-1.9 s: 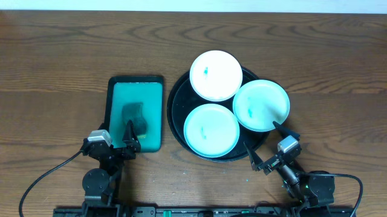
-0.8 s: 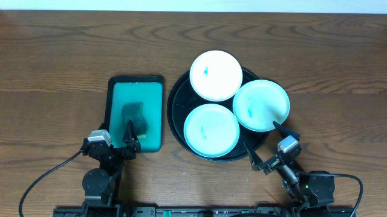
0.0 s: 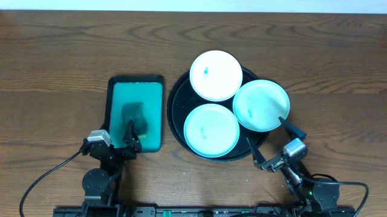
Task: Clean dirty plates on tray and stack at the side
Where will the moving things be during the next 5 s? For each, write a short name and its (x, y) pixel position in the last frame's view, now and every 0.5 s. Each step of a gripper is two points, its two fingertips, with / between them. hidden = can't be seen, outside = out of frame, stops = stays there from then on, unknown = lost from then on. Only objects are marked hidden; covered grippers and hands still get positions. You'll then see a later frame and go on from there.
green and yellow sponge: (134, 120) (134, 120) (134, 120) (134, 120) (134, 120) (135, 121) (146, 117) (160, 112) (184, 112) (218, 130) (198, 129)
robot's left gripper: (104, 123)/(128, 121) (116, 125)/(140, 125) (112, 129)/(138, 123) (112, 134)/(139, 129) (113, 134)/(138, 129) (122, 125)/(139, 120) (137, 124)/(139, 124) (137, 114)/(139, 114) (184, 114)/(186, 114) (222, 133)/(223, 133) (192, 129)/(193, 129)
robot's right gripper: (249, 137)/(279, 118) (252, 134)/(281, 114) (235, 104)/(256, 90) (221, 139)/(247, 136) (237, 133)/(237, 133) stops

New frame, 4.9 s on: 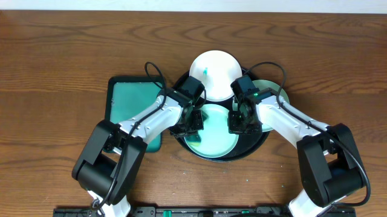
mint green plate: (211, 130) (211, 130) (211, 130) (211, 130) (211, 130) (211, 130) (211, 130) (211, 129) (208, 120) (135, 96) (135, 90)
green and yellow sponge: (194, 128) (215, 132) (211, 136) (192, 124) (200, 122) (201, 126) (166, 118) (142, 120) (134, 129) stops
robot's left gripper: (192, 130)/(194, 130) (216, 127)/(217, 127) (225, 141)/(226, 141) (177, 119)/(178, 119) (212, 129)/(213, 129) (199, 131)/(201, 131) (180, 121)/(182, 121) (128, 121)/(130, 121) (114, 123)/(138, 115) (101, 138)/(127, 130) (101, 142)/(127, 134)
robot's right gripper: (237, 131)/(237, 131) (237, 131)/(237, 131) (237, 131)/(237, 131) (237, 132)/(237, 132) (237, 132)/(237, 132) (238, 132)/(238, 132) (238, 132)/(238, 132) (237, 130)/(237, 130) (232, 109)/(232, 109) (163, 80)/(163, 80) (157, 74)/(157, 74)

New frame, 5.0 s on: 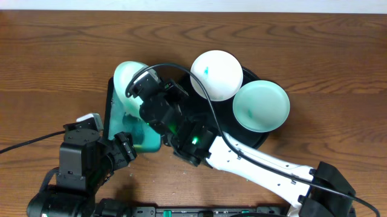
mint green plate: (135, 90) (137, 88) (139, 87) (140, 86) (151, 86) (206, 90) (231, 97) (232, 100) (247, 100) (310, 94) (311, 108)
robot's right gripper: (157, 74)/(157, 74) (154, 73)/(154, 73) (146, 76)/(146, 76) (146, 76)/(146, 76) (175, 71)/(175, 71) (250, 63)/(250, 63) (305, 80)/(314, 85) (249, 106)/(263, 107) (267, 94)/(267, 94) (342, 111)/(342, 111) (320, 116)/(333, 128)

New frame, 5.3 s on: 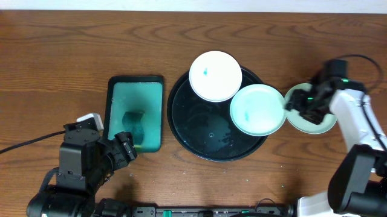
mint green plate: (258, 110) (243, 117) (231, 123) (220, 127) (219, 127) (219, 127) (219, 127) (219, 127) (219, 127) (216, 129) (213, 131)
green and yellow sponge: (134, 129) (134, 129) (134, 129) (134, 129) (134, 129) (134, 129) (135, 130) (134, 130) (135, 122) (155, 110) (191, 118)
robot's left gripper: (101, 142)/(128, 134) (101, 142)/(128, 134) (101, 142)/(128, 134) (109, 140)/(134, 131) (119, 134)/(137, 127) (132, 127)/(135, 126) (130, 129)/(145, 123) (133, 129)/(135, 128) (130, 120)/(131, 119) (147, 110)/(148, 110) (201, 116)/(203, 116)
robot's right gripper: (286, 107)/(303, 116) (277, 122)/(277, 122) (237, 129)/(237, 129) (245, 126)/(252, 127) (249, 118)/(256, 118) (245, 123)/(251, 123) (243, 124)/(249, 123) (244, 124)/(249, 123) (249, 124)/(259, 125) (238, 135)/(245, 134) (239, 132)/(239, 132)

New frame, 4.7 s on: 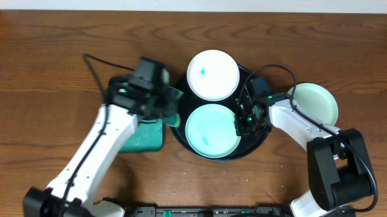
green and yellow sponge: (172, 107) (209, 127) (204, 126) (206, 126) (214, 133) (205, 132) (212, 127) (217, 141) (194, 129) (162, 118) (135, 118)
robot's left gripper: (170, 105)/(171, 105) (219, 132)/(221, 132) (188, 123)/(190, 124) (216, 123)/(218, 123) (223, 138)/(224, 138) (190, 128)/(191, 128) (219, 126)/(221, 126) (222, 145)/(224, 145) (186, 129)/(188, 129) (153, 108)/(155, 108) (124, 119)/(129, 118)

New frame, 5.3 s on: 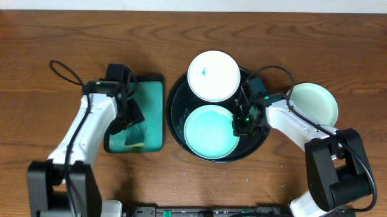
mint green plate: (211, 131) (181, 107) (147, 92) (129, 92) (134, 87) (136, 86) (152, 87) (226, 86) (314, 89) (322, 112) (319, 112)
robot's left gripper: (120, 124)/(135, 117) (105, 121)/(128, 111) (100, 123)/(125, 112) stops
robot's right gripper: (238, 133)/(238, 133) (219, 100)/(219, 100) (166, 81)/(166, 81) (154, 76)/(154, 76) (159, 72)/(159, 72) (160, 71)/(160, 71) (163, 72)/(163, 72) (230, 75)/(230, 75) (351, 103)/(351, 103) (329, 93)/(338, 102) (293, 88)/(293, 88)

